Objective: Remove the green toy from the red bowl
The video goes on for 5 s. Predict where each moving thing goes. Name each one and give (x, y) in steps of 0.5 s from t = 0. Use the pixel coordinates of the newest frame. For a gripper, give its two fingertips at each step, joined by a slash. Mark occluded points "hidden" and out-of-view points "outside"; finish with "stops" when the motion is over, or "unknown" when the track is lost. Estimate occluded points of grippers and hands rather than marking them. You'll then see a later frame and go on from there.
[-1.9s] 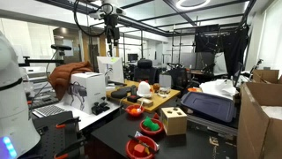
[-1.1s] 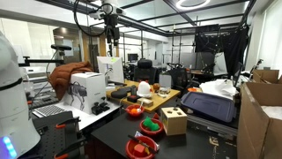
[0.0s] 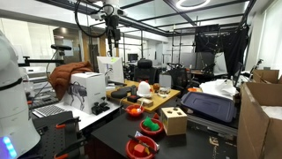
gripper: (117, 47)/(110, 44) (123, 57)/(117, 53) (131, 72)/(125, 68) (130, 83)/(127, 79) (133, 93)/(131, 89) (142, 107)/(140, 102) (152, 114)/(149, 108) (153, 117)/(151, 111) (149, 117)/(148, 111) (145, 123)/(145, 116) (147, 120)/(147, 113)

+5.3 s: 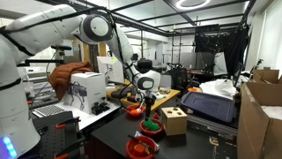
green toy: (151, 124) (151, 125) (151, 125) (151, 125) (149, 113) (146, 101) (132, 101) (120, 107) (108, 109) (101, 111) (102, 115)
gripper: (147, 121)/(147, 114) (146, 124)/(147, 118) (148, 124)/(148, 120) (148, 122)/(148, 121) (149, 108)/(149, 107) (143, 98)/(143, 97) (129, 96)/(128, 95) (117, 106)/(116, 105) (107, 106)/(106, 105) (100, 106)/(99, 105) (99, 113)/(98, 112)

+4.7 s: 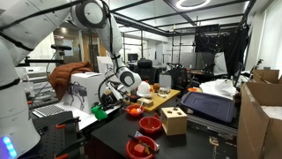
green toy: (99, 113) (104, 117) (113, 119) (114, 124) (113, 126) (110, 124) (108, 122) stops
gripper: (99, 110)/(98, 108) (102, 115)/(101, 113) (110, 116)/(109, 115) (113, 123)/(111, 121) (115, 125)/(109, 120) (116, 122)/(108, 115) (128, 108)/(120, 102) (133, 96)/(127, 91) (136, 87)/(131, 84) (136, 86)/(133, 83) (133, 86)/(131, 82)

